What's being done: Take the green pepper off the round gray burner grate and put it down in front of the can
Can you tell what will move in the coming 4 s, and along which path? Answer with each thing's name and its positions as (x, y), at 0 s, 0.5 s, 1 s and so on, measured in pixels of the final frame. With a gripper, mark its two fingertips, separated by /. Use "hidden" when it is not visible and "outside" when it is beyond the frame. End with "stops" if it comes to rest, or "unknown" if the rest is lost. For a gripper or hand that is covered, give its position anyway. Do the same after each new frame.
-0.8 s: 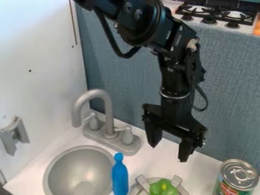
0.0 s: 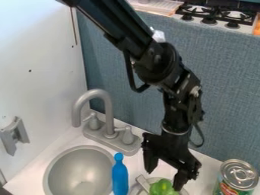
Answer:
green pepper: (164, 191) (164, 191) (163, 190) (170, 192) (179, 193) hidden hidden hidden hidden
black robot gripper: (149, 173)/(177, 190) (144, 183)/(171, 193) (149, 190)/(167, 193) (159, 193)/(172, 193) (167, 193)/(178, 193) outside outside outside outside

